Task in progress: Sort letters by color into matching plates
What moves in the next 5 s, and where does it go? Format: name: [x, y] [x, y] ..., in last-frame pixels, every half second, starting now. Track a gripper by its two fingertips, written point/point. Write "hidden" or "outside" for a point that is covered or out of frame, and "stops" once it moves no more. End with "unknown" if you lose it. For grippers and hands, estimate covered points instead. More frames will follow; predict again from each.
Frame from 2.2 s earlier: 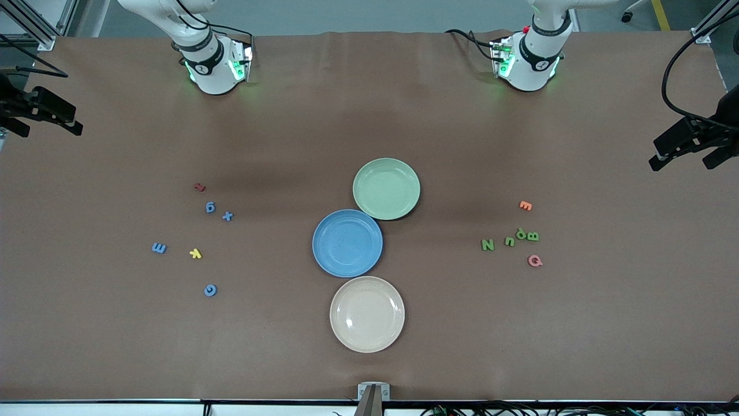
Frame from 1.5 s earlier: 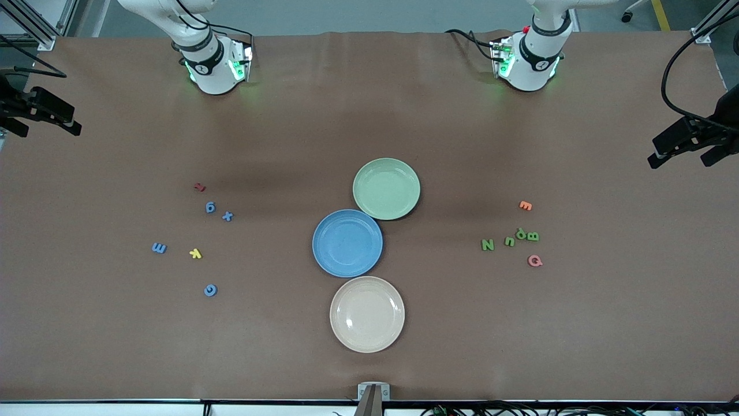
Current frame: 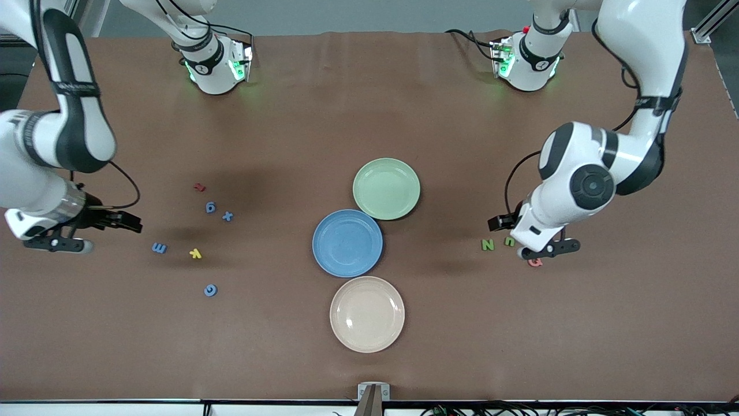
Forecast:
robot's left gripper: [496, 228]/[529, 222] [483, 241]/[513, 235] [475, 247]/[503, 242] [476, 250]/[500, 246] [477, 248]/[497, 245] [480, 248]/[491, 246] [486, 243]/[497, 241] [443, 204]/[454, 201] [393, 176]/[404, 173] [377, 174]/[387, 172] [377, 174]/[388, 172]
robot's right gripper: [103, 226]/[137, 229] [138, 235]/[167, 240] [144, 242]/[171, 248] [144, 244]/[169, 249] [146, 246]/[169, 250] [150, 248]/[164, 251] [151, 249]/[163, 251] [151, 249]/[163, 251] [151, 248]/[163, 251] [146, 248]/[159, 250] [134, 235]/[148, 237]

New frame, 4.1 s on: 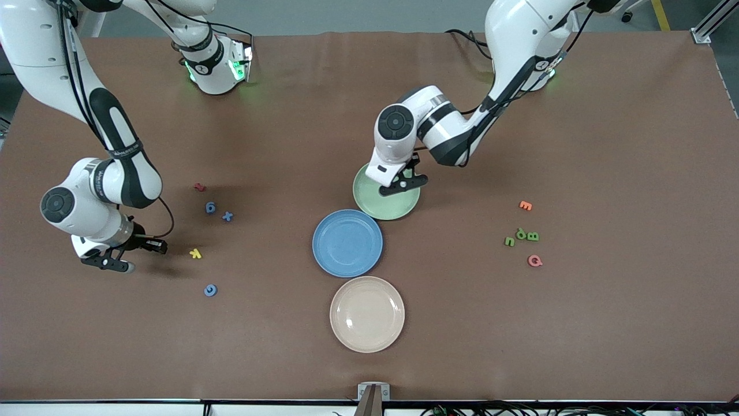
robot's left gripper: [388, 175]/[398, 172] [377, 174]/[387, 172] [376, 175]/[389, 172] [377, 190]/[405, 183] [418, 206]/[449, 200] [463, 222]/[495, 220] [496, 235]/[528, 237] [500, 241]/[523, 245] [502, 244]/[519, 247] [503, 244]/[516, 247] [505, 245]/[513, 246]
robot's right gripper: [150, 248]/[162, 251] [145, 247]/[158, 250] [132, 232]/[145, 235] [131, 231]/[145, 233] [183, 229]/[197, 233] [261, 217]/[274, 223] [313, 221]/[324, 228] [330, 227]/[341, 235] stops

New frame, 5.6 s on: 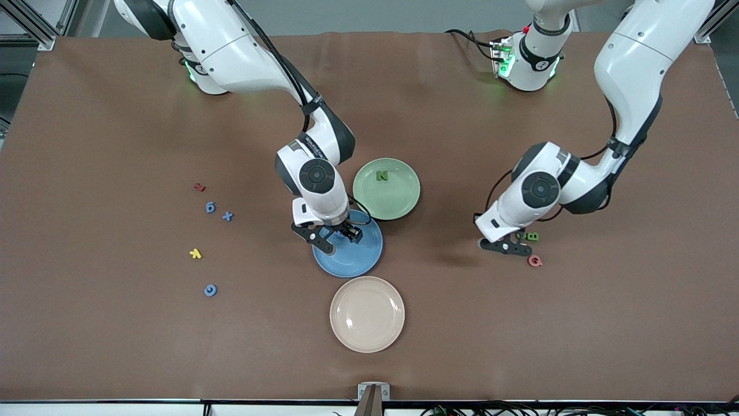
robot's left gripper: [485, 229]/[493, 231] [440, 208]/[449, 208] [404, 186]/[413, 185] [389, 178]/[397, 177] [388, 177]/[396, 176] [392, 175]/[400, 174] [386, 186]/[413, 181] [423, 211]/[453, 205] [463, 226]/[493, 220] [497, 232]/[527, 225] [501, 233]/[529, 225]
robot's right gripper: [331, 225]/[351, 238] [316, 231]/[343, 245] [233, 244]/[264, 252] [191, 262]/[222, 265] [193, 281]/[221, 282] [201, 288]/[224, 289] [208, 291]/[219, 291] [223, 283]/[234, 285] [300, 252]/[311, 256] [338, 227]/[348, 233] [340, 222]/[356, 232]

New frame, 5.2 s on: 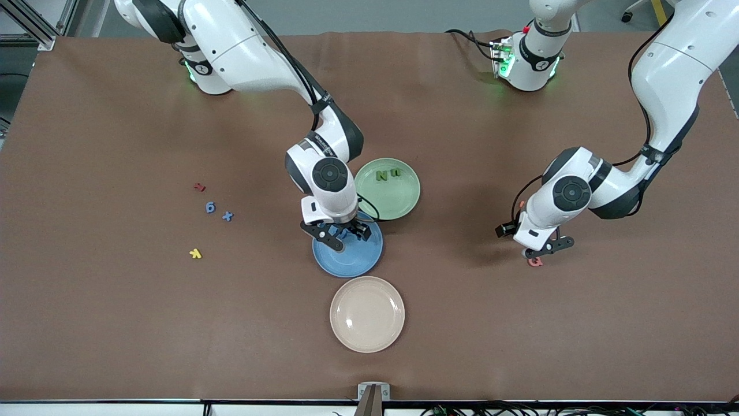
robot's left gripper: [504, 234]/[529, 227] [504, 237]/[526, 230] [505, 240]/[521, 234] [508, 245]/[523, 240] [507, 245]/[521, 240] [505, 244]/[521, 239] [505, 244]/[520, 240] [509, 242]/[517, 240] [502, 237]/[510, 235] [459, 219]/[468, 217] [401, 197]/[410, 194]
robot's right gripper: [334, 221]/[358, 235] [309, 229]/[335, 241] [255, 232]/[284, 240] [217, 229]/[245, 234] [210, 219]/[236, 223] [214, 216]/[232, 219] [219, 215]/[227, 217] [219, 215]/[227, 217] [219, 215]/[227, 217] [217, 218]/[225, 220] [210, 219]/[218, 221]

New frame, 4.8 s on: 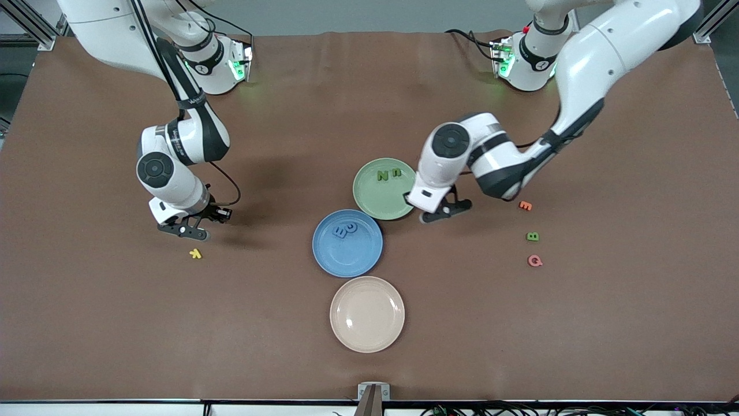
robot's left gripper: [419, 204]/[427, 202] [384, 193]/[393, 190] [371, 194]/[379, 191] [368, 199]/[376, 196] [360, 206]/[383, 197] [381, 217]/[407, 208] [432, 228]/[459, 221] [474, 237]/[502, 232] [507, 239]/[535, 236] [516, 241]/[544, 239] [523, 241]/[550, 239]
robot's right gripper: [212, 218]/[220, 220] [210, 220]/[218, 222] [223, 218]/[232, 220] [233, 217]/[242, 220] [275, 211]/[283, 216] [325, 229]/[332, 234] [343, 241]/[350, 247] [350, 243]/[357, 249] [351, 242]/[357, 248] [351, 242]/[357, 248] [345, 237]/[364, 254]

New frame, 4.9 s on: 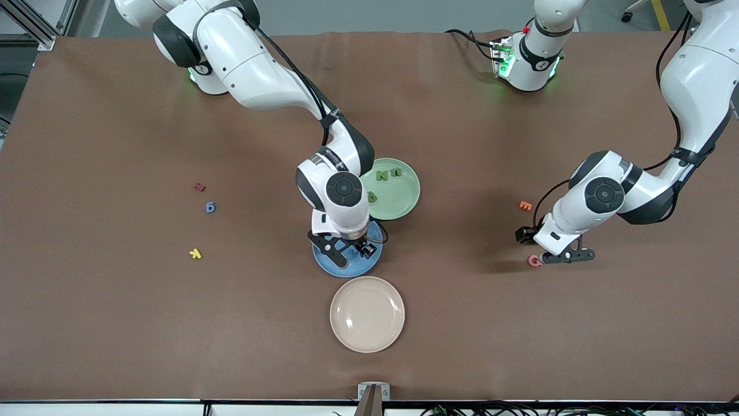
robot's left gripper: [523, 241]/[550, 239] [524, 243]/[548, 241] [524, 242]/[544, 240] [523, 239]/[540, 238] [525, 239]/[536, 239] [522, 238]/[533, 238] [484, 220]/[495, 219] [423, 201]/[435, 198] [398, 193]/[409, 190] [394, 191]/[404, 188] [385, 196]/[411, 187]
robot's right gripper: [347, 239]/[362, 252] [343, 235]/[366, 255] [343, 235]/[365, 255] [343, 236]/[365, 255] [342, 236]/[365, 256] [338, 239]/[361, 258] [289, 241]/[318, 256] [228, 220]/[257, 226] [197, 214]/[227, 214] [185, 217]/[214, 211] [191, 213]/[214, 210]

